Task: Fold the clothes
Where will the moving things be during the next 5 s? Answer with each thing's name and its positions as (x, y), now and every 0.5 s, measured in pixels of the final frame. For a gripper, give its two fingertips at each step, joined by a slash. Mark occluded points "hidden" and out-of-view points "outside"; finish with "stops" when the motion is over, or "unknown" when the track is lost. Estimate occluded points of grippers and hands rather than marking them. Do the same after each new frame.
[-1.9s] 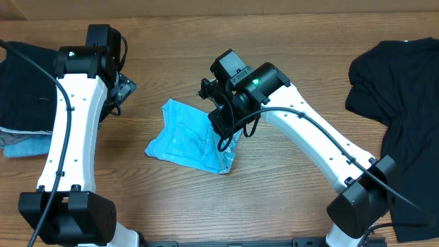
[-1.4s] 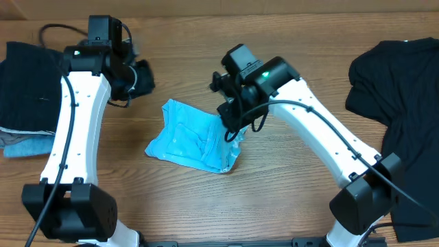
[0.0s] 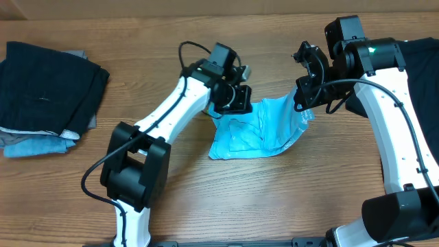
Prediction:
light blue printed T-shirt: (259, 128) (264, 131) (264, 130) (265, 130) (257, 132) (248, 135) (244, 135) (246, 133) (248, 131) stops
robot's left gripper: (252, 109)/(252, 109) (277, 138)/(277, 138) (274, 109)/(274, 109) (282, 109)/(283, 109) (214, 70)/(214, 70) (186, 84)/(187, 84) (203, 99)/(203, 99) (204, 113)/(207, 113) (204, 125)/(207, 125) (230, 112)/(231, 112) (238, 111)/(240, 111)
robot's right gripper: (296, 100)/(297, 100) (296, 100)/(296, 100) (295, 101)/(296, 101) (294, 104)/(294, 104) (255, 124)/(256, 124) (216, 147)/(229, 135) (243, 118)/(260, 112) (254, 121)/(260, 118) (265, 116)/(269, 115) (264, 119)/(267, 119) (268, 140)/(271, 139)

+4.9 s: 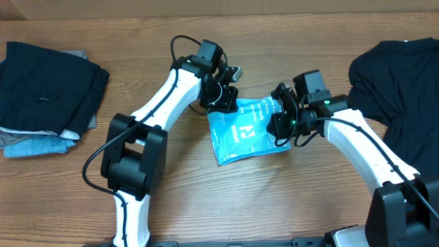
light blue printed T-shirt: (248, 129) (249, 126) (250, 126) (249, 125) (244, 130) (242, 132) (242, 132) (242, 132) (242, 132) (226, 118) (184, 82)
robot's left gripper: (236, 109)/(238, 109) (241, 107)/(243, 107) (243, 71)/(248, 72) (231, 98)/(234, 98) (226, 82)/(249, 95) (225, 95)/(245, 110) (219, 78)/(236, 90) (239, 88)/(249, 112) (238, 103)/(246, 123) (245, 121)/(246, 121) (221, 75)/(223, 76)
robot's right gripper: (268, 132)/(271, 131) (275, 154)/(277, 153) (271, 120)/(273, 120) (267, 108)/(267, 108) (257, 117)/(258, 117) (285, 96)/(293, 95) (302, 104)/(327, 107) (307, 109)/(336, 112) stops

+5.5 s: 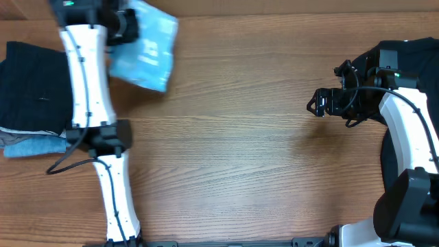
light blue printed T-shirt: (143, 47) (55, 65) (43, 79) (38, 85) (34, 91) (32, 98) (31, 101) (31, 100) (31, 99) (32, 97) (33, 96)
robot's left gripper: (135, 36)/(137, 36) (37, 57)/(38, 56) (18, 76)/(19, 75) outside/(8, 87) outside (19, 102)/(19, 101) (20, 104)/(21, 100) (38, 56)/(38, 56) (29, 59)/(29, 59) (40, 80)/(41, 78) (45, 60)/(41, 50)

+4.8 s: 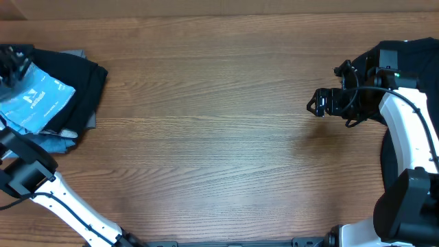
robot's left gripper: (33, 58)/(34, 49) (64, 80)/(65, 77) (94, 88)/(96, 84) (14, 106)/(14, 106) (45, 124)/(45, 124) (43, 121)/(43, 121) outside outside (29, 87)/(36, 73) (68, 62)/(89, 37) (68, 62)/(89, 37)

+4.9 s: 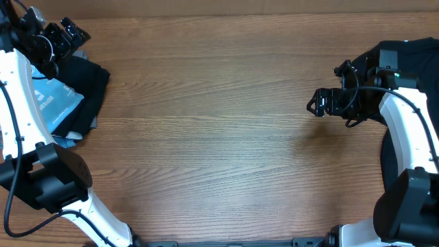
robot's left gripper: (68, 62)/(89, 37) (68, 62)/(89, 37) (68, 63)/(89, 37) (68, 63)/(89, 37) (68, 63)/(89, 37) (68, 63)/(89, 37) (68, 63)/(89, 37) (68, 63)/(89, 37) (68, 63)/(89, 37) (67, 63)/(88, 38) (135, 33)/(170, 20)
robot's right gripper: (308, 108)/(336, 111) (315, 100)/(347, 100) (326, 184)/(373, 153) (321, 242)/(362, 205) (295, 183)/(334, 148) (282, 160)/(318, 135) (298, 144)/(332, 131) (306, 141)/(340, 137) stops

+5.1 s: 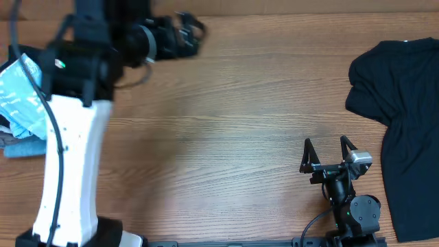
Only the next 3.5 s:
robot's left gripper: (166, 36)/(203, 30) (197, 90)/(240, 101) (174, 113)/(211, 123) (157, 133)/(188, 141) (132, 140)/(165, 141) (122, 143)/(160, 147) stops

